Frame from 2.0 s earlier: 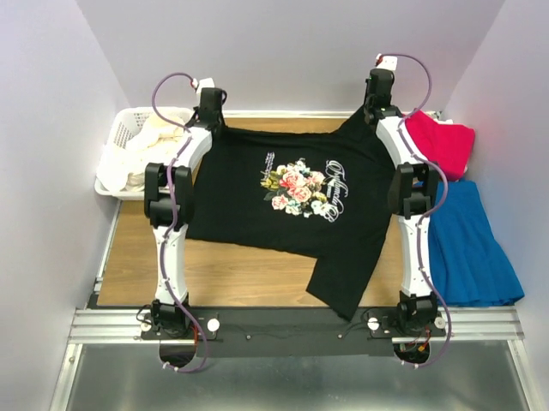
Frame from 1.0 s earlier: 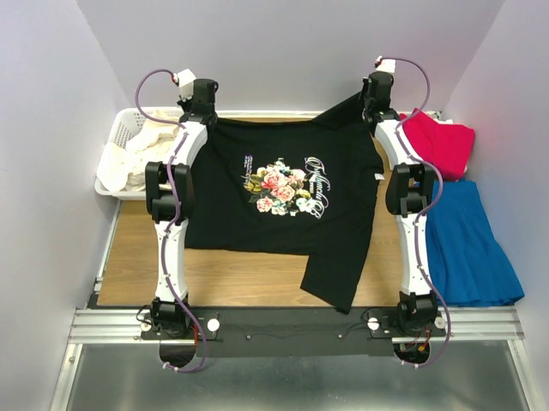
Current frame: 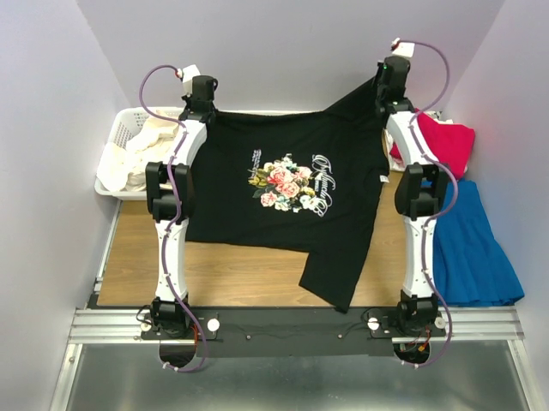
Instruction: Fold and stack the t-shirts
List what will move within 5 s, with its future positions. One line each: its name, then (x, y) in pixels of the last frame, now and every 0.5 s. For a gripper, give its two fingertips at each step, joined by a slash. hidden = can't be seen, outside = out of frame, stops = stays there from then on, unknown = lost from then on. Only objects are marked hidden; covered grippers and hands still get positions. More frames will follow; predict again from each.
black t-shirt with floral print: (288, 187) (298, 145) (299, 92) (306, 123) (302, 134) (301, 112) (298, 155) (306, 205) (309, 218) (299, 204) (294, 197)
robot's left gripper: (200, 108)/(200, 108) (187, 61)/(187, 61) (124, 7)/(124, 7) (113, 11)/(113, 11) (136, 30)/(136, 30) (114, 31)/(114, 31) (32, 49)/(32, 49) (170, 50)/(170, 50) (217, 131)/(217, 131) (209, 111)/(209, 111) (198, 111)/(198, 111)
robot's right gripper: (383, 75)/(383, 75) (435, 23)/(435, 23) (517, 3)/(517, 3) outside outside outside outside outside (369, 93)/(369, 93) (367, 95)/(367, 95) (372, 91)/(372, 91)

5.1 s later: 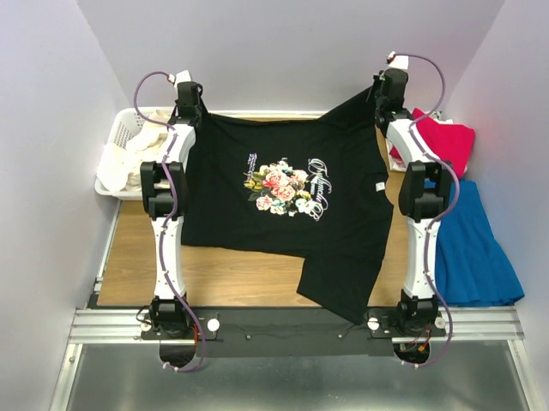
black t-shirt with floral print: (293, 197) (292, 198) (292, 206) stops
robot's left gripper: (199, 111)/(199, 111) (194, 110)/(194, 110) (195, 140)/(195, 140) (194, 150)/(194, 150) (194, 161)/(212, 153) (201, 159)/(221, 152) (243, 152)/(264, 150) (296, 149)/(311, 152) (326, 157)/(339, 161) (335, 175)/(350, 179) (334, 173)/(349, 175)
robot's right gripper: (374, 89)/(374, 89) (384, 103)/(384, 103) (386, 135)/(386, 135) (387, 152)/(387, 152) (383, 176)/(383, 176) (382, 178)/(382, 178) (382, 165)/(382, 165) (376, 144)/(376, 144) (371, 139)/(371, 139) stops

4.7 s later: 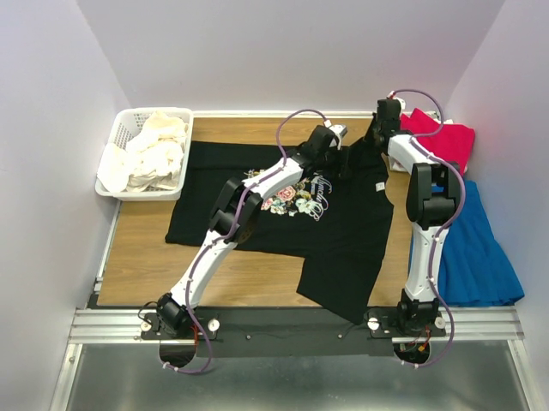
robot's left gripper: (336, 171)/(351, 175) (334, 173)/(348, 174) (335, 171)/(349, 172) (338, 170)/(343, 171) (340, 170)/(340, 170) (340, 161)/(340, 161) (336, 160)/(336, 160) (328, 169)/(328, 169) (310, 196)/(310, 196) (307, 196)/(307, 196) (280, 169)/(280, 169)
robot's right gripper: (370, 138)/(370, 138) (372, 138)/(372, 138) (369, 140)/(369, 140) (365, 154)/(365, 154) (365, 155)/(365, 155) (367, 149)/(367, 149) (373, 151)/(373, 151) (382, 170)/(382, 170) (383, 193)/(383, 193) (381, 204)/(389, 208) (381, 187)/(395, 194)

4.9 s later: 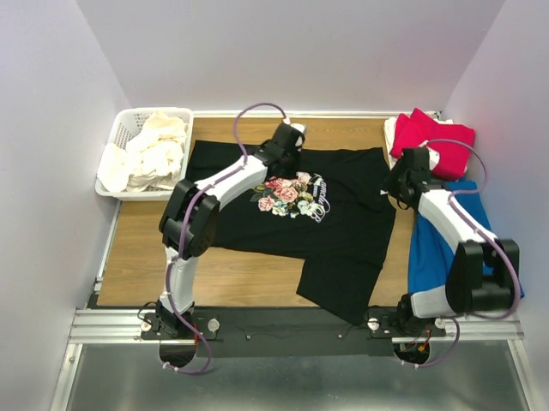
black t-shirt with floral print: (293, 212) (295, 211) (298, 207) (300, 198) stops
robot's left gripper: (293, 174)/(293, 174) (242, 187)/(242, 187) (236, 193)/(236, 193) (235, 169)/(235, 169) (212, 173)/(226, 171) (195, 218)/(209, 213) (191, 238)/(202, 228) (186, 245)/(195, 235) (185, 253)/(194, 245) (187, 252)/(193, 248) (191, 244)/(191, 244)
robot's right gripper: (386, 186)/(400, 194) (371, 184)/(383, 190) (370, 169)/(383, 175) (371, 159)/(383, 165) (390, 145)/(406, 152) (393, 195)/(409, 203) (384, 210)/(401, 218) (380, 211)/(396, 218) (380, 215)/(396, 222) stops

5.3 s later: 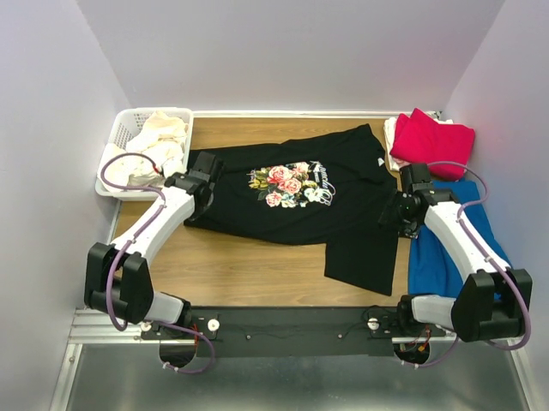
black t-shirt with floral print: (302, 196) (302, 195) (303, 193) (303, 193) (303, 193) (303, 193) (302, 192) (302, 191) (301, 187) stops
robot's left gripper: (193, 210)/(193, 210) (196, 199)/(196, 199) (193, 190)/(193, 190) (194, 188)/(194, 188) (196, 188)/(196, 188) (196, 188)/(196, 188) (196, 186)/(196, 186) (194, 184)/(194, 184) (194, 179)/(194, 179) (201, 170)/(201, 170) (202, 166)/(202, 166)
robot's right gripper: (382, 226)/(399, 234) (382, 255)/(395, 264) (387, 260)/(399, 270) (382, 265)/(392, 272) (383, 265)/(383, 265) (380, 263)/(389, 269) (381, 263)/(382, 264) (381, 261)/(381, 261) (378, 233)/(379, 234) (376, 223)/(385, 228) (381, 246)/(390, 252)

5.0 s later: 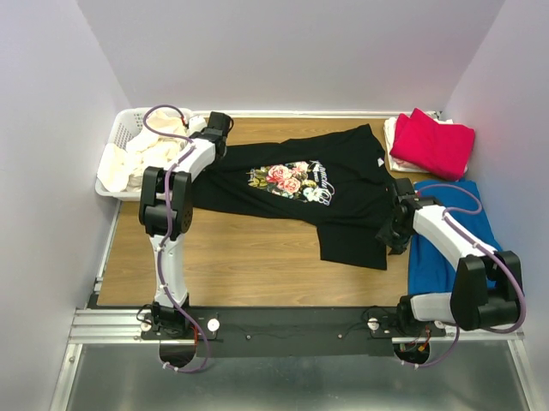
black t-shirt with floral print: (302, 185) (301, 184) (301, 184) (302, 181) (306, 182) (303, 188) (301, 187) (298, 183) (295, 179) stops
robot's left gripper: (202, 166)/(202, 166) (203, 164)/(203, 164) (202, 165)/(202, 165) (204, 167)/(204, 167) (210, 196)/(210, 196) (193, 219)/(193, 219) (194, 233)/(194, 233) (192, 211)/(192, 211) (189, 189)/(189, 189) (189, 179)/(189, 179) (187, 168)/(193, 164)
robot's right gripper: (381, 246)/(390, 252) (377, 256)/(386, 262) (377, 256)/(377, 256) (384, 225)/(384, 225) (401, 211)/(401, 211) (414, 204)/(414, 204) (411, 191)/(411, 191) (409, 157)/(409, 157) (389, 145)/(389, 145) (375, 134)/(384, 138) (371, 137)/(382, 143)

